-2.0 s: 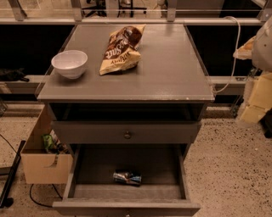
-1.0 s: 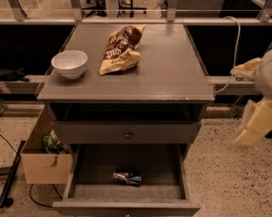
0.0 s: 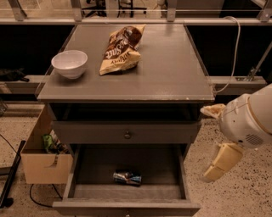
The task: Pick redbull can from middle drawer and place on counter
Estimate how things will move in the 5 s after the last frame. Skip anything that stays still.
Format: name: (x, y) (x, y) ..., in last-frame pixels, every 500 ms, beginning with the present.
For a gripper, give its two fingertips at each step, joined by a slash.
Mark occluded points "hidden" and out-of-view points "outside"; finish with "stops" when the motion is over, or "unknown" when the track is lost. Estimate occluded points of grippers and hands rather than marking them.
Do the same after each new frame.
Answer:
white gripper with yellow fingers: (201, 110)/(204, 180) (193, 119)/(195, 185) (183, 129)/(183, 192) (172, 142)/(170, 200) (162, 156)/(159, 210) (159, 158)/(155, 211) (149, 164)/(143, 212) (150, 166)/(140, 209) (146, 161)/(136, 198) (142, 155)/(132, 187) (140, 157)/(129, 189)

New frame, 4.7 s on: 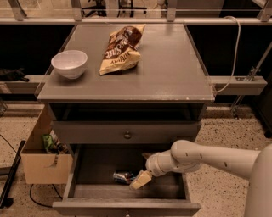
blue and silver redbull can: (127, 178) (127, 178) (127, 178) (127, 178) (126, 178) (126, 179) (125, 180) (125, 180) (128, 179) (133, 179) (143, 161)
white gripper with yellow fingers: (142, 155)/(131, 187) (138, 159)/(128, 190) (136, 161)/(125, 193) (133, 165)/(125, 190) (129, 170)/(124, 183) (128, 171)/(124, 182) (127, 172)/(124, 183) (128, 173)/(125, 184) (130, 171)/(127, 184) (134, 170)/(131, 184) (145, 151)/(142, 167)

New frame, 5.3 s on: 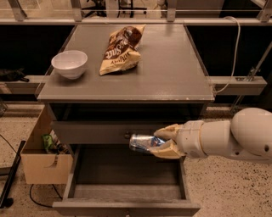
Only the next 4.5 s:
blue and silver redbull can: (150, 145) (152, 137) (156, 123) (166, 111) (170, 93) (170, 77) (164, 70) (164, 74) stops
white gripper with yellow fingers: (154, 134)/(150, 150) (155, 126)/(151, 143) (159, 112)/(156, 128) (169, 99)/(164, 114) (173, 80)/(170, 95) (172, 65)/(170, 78) (167, 59)/(165, 71) (167, 63)/(163, 74) stops

